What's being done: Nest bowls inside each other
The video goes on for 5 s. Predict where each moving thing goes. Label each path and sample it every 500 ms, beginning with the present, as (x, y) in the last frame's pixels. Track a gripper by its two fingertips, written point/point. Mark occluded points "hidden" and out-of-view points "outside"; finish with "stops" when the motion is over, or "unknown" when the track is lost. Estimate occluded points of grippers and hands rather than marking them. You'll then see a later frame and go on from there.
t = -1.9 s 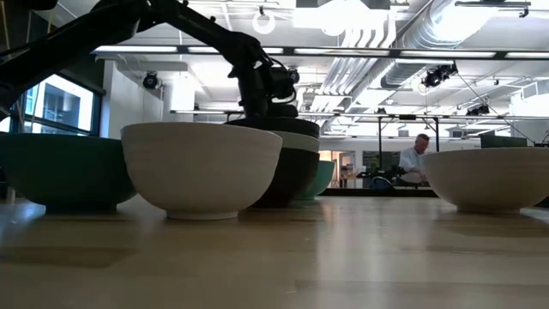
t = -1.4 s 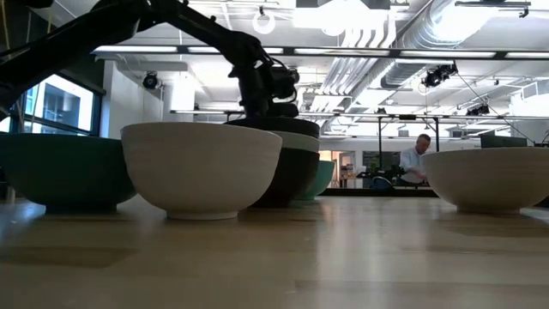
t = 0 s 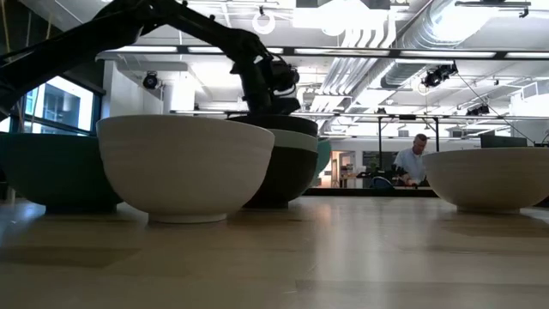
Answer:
light teal bowl: (294, 160) hidden (265, 106) (270, 88) (273, 77) (268, 95) (262, 112) (268, 119) (273, 126) stops
robot's left gripper: (276, 143)/(276, 143) (258, 120)/(258, 120) (251, 100)/(251, 100) (262, 76)/(262, 76) (260, 83)/(260, 83) (253, 93)/(253, 93) (255, 108)/(255, 108) (260, 113)/(260, 113) (264, 120)/(264, 120) (272, 91)/(275, 82) (232, 32)/(229, 17)

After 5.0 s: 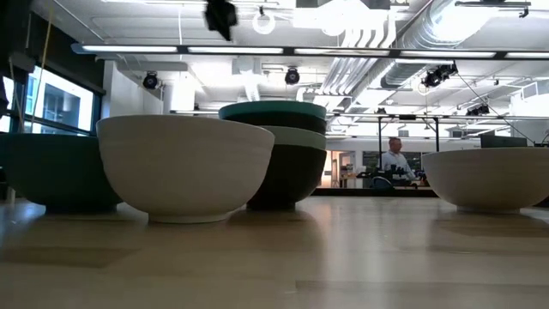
dark green bowl: (77, 172) (77, 172) (77, 172) (77, 172) (74, 164) (119, 105) (195, 61) (251, 69) (259, 82) (267, 96) (272, 105)
white bowl: (185, 167) (185, 167) (185, 167) (185, 167) (185, 167) (185, 167) (185, 167) (185, 167) (179, 166) (173, 165) (169, 165)
robot's left gripper: (232, 32)/(229, 17) (135, 87)/(125, 76) (129, 133)/(119, 125) (122, 148)/(115, 142) (115, 149)/(115, 148) (141, 103)/(141, 103) (199, 63)/(199, 63) (252, 77)/(252, 77) (271, 87)/(271, 87) (270, 104)/(270, 104) (276, 104)/(277, 102)

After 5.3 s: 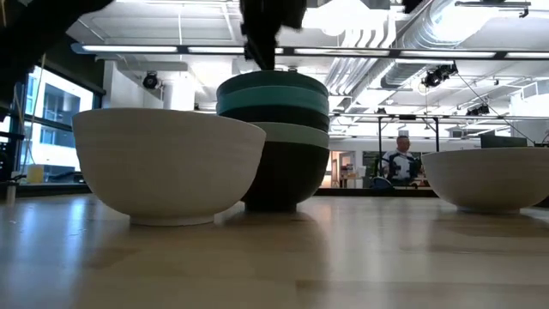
robot's left gripper: (272, 69)/(273, 64) outside outside outside outside outside outside stops
robot's right gripper: (407, 5)/(409, 12) (500, 80)/(505, 82) (535, 126)/(539, 127) (525, 144)/(530, 144) (493, 145)/(498, 146) (490, 158)/(492, 158) (488, 164)/(490, 164) (472, 150)/(473, 150) (472, 151)/(475, 151) (475, 151)/(476, 152) (478, 164)/(479, 164)

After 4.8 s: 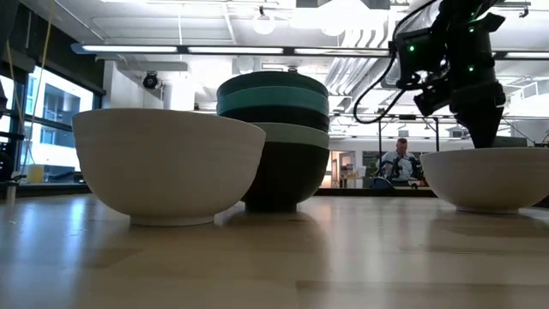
white bowl: (490, 179) (481, 174) (472, 169) (444, 124) (381, 41) (324, 34) (306, 44) (288, 53) (269, 63) (269, 69) (274, 74)
robot's right gripper: (481, 159)/(481, 159) (479, 168)/(479, 167) (480, 162)/(480, 162) (446, 112)/(446, 112) (397, 52)/(397, 52) (345, 52)/(345, 52) (307, 52)/(307, 52) (303, 73)/(303, 73) (300, 88)/(300, 88) stops

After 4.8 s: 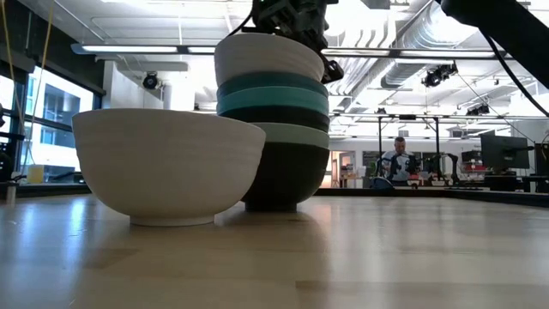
light teal bowl: (272, 120) (281, 116) (285, 115) (275, 120) stops
dark green bowl: (272, 106) (282, 102) (286, 102) (275, 111) stops
white bowl: (269, 72) (281, 77) (287, 85) (275, 96) stops
white bowl: (169, 165) (159, 164) (151, 163) (151, 163) (151, 163) (151, 163) (151, 163) (151, 163) (151, 163) (156, 144) (159, 161)
black bowl: (271, 176) (280, 175) (284, 176) (275, 176) stops
pale green bowl: (271, 155) (280, 153) (284, 153) (275, 156) stops
black bowl: (272, 139) (281, 136) (285, 136) (275, 140) stops
robot's left gripper: outside outside outside outside outside outside (140, 35)/(137, 20) (151, 67)/(149, 50) (146, 112)/(146, 97) (147, 137)/(150, 125) (153, 133)/(156, 120)
robot's right gripper: (300, 91)/(300, 91) (301, 92)/(301, 92) (319, 111)/(319, 111) (306, 99)/(306, 99) (303, 97)/(311, 104) (304, 81)/(312, 91) (318, 49)/(323, 56) (337, 18)/(341, 23) outside/(355, 3) outside outside

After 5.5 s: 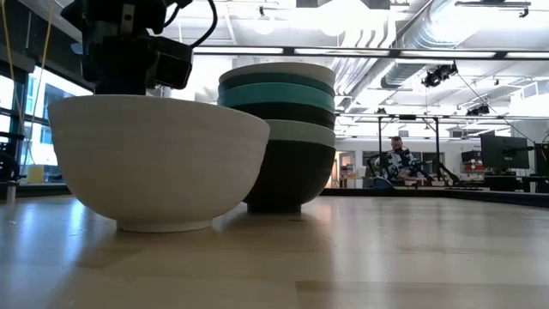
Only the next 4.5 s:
white bowl: (159, 161) (152, 158) (133, 127) (135, 72) (174, 33) (216, 19) (260, 40) (272, 54) (276, 66) (280, 79)
robot's left gripper: (147, 131)/(149, 117) (145, 146)/(147, 133) (147, 143)/(147, 142) (146, 110)/(146, 110) (180, 37)/(180, 37) (218, 26)/(218, 26) (260, 52)/(260, 52) (271, 77)/(271, 77) (275, 88)/(275, 88) (274, 92)/(276, 88)

